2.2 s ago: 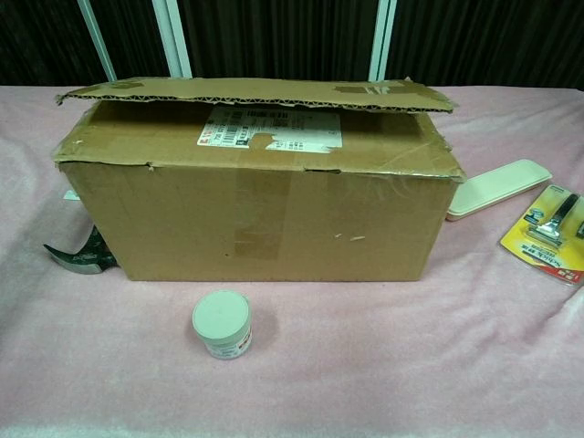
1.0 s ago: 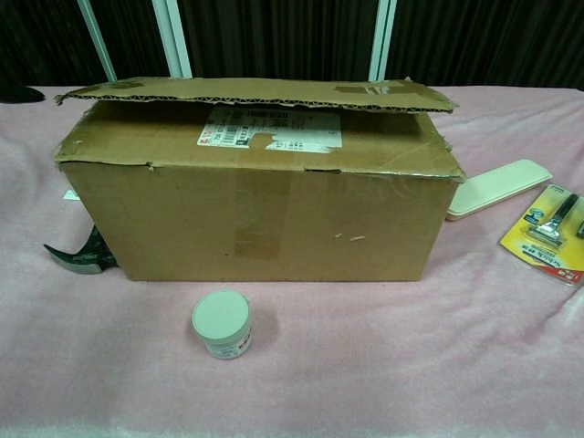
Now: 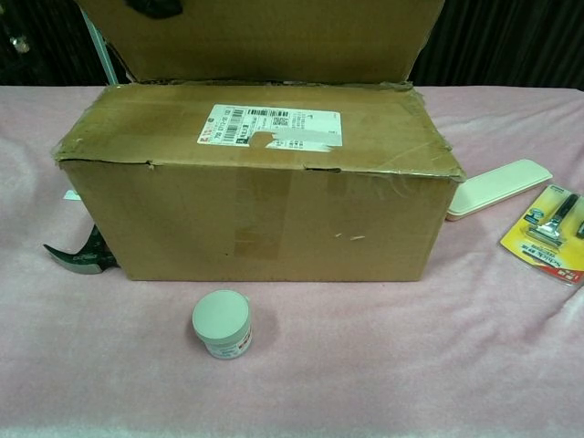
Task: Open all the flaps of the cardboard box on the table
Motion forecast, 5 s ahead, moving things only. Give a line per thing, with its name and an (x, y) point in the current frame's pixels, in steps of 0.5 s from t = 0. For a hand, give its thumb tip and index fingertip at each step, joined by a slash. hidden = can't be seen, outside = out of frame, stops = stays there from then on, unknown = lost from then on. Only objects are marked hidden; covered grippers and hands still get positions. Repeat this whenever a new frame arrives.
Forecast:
brown cardboard box: (263, 162) (263, 172) (263, 181) (263, 181) (263, 181) (263, 181) (263, 181) (263, 176) (262, 164) (262, 153) (261, 153)
right robot hand: outside outside outside outside outside outside (332, 78)/(306, 64) (322, 80)/(308, 71) (310, 56)/(297, 44) (323, 9)/(312, 2) outside

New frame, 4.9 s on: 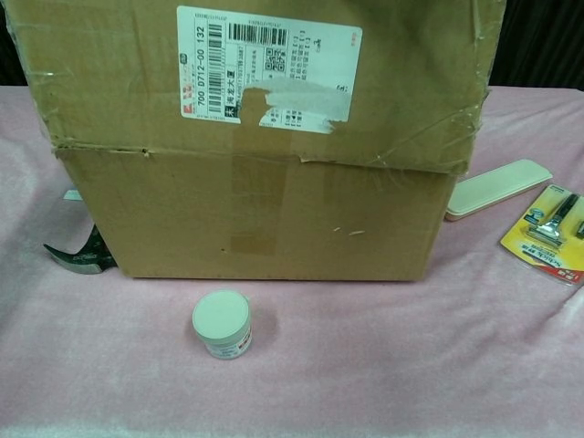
brown cardboard box: (261, 150) (261, 166) (261, 164) (265, 164) (268, 164) (270, 169) (270, 180) (269, 180) (266, 204) (257, 228) (257, 228)
right robot hand: outside outside outside outside outside (393, 46)/(374, 31) (461, 106)/(423, 77) (529, 105)/(504, 56) (573, 62)/(560, 23) outside outside

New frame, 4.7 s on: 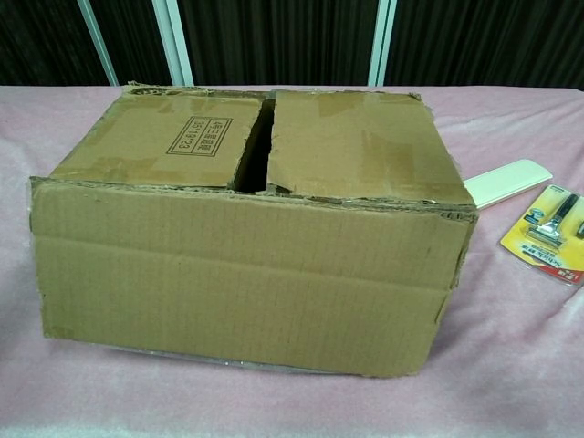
brown cardboard box: (257, 228) (257, 228) (257, 228) (257, 228) (254, 226) (250, 222) (244, 216) (243, 220) (246, 224) stops
left robot hand: outside outside (147, 52)/(246, 58) (243, 123)/(313, 147) (229, 81)/(287, 111) (198, 20)/(253, 57) outside outside outside outside outside
right robot hand: outside outside outside outside outside outside outside outside outside (415, 23)/(332, 23) (331, 95)/(268, 99)

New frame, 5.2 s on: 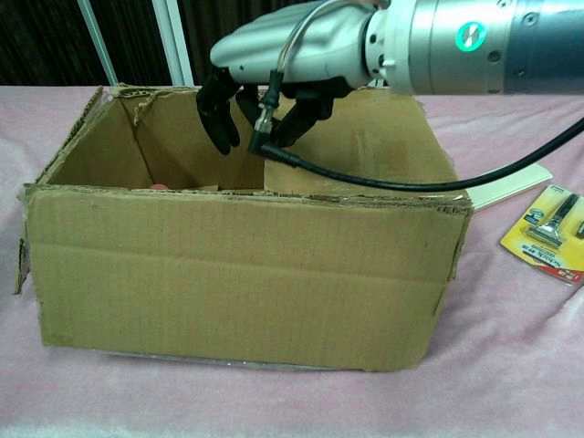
brown cardboard box: (248, 226) (248, 226) (249, 226) (251, 226) (266, 222) (276, 215) (292, 204) (298, 193) (296, 184) (305, 201) (307, 198)
right robot hand: (276, 142)/(225, 151) (250, 188)/(212, 193) (276, 175)/(248, 183) (299, 158)/(266, 161) (333, 110)/(297, 118) (369, 58)/(326, 70) (401, 20)/(343, 27) outside outside outside outside

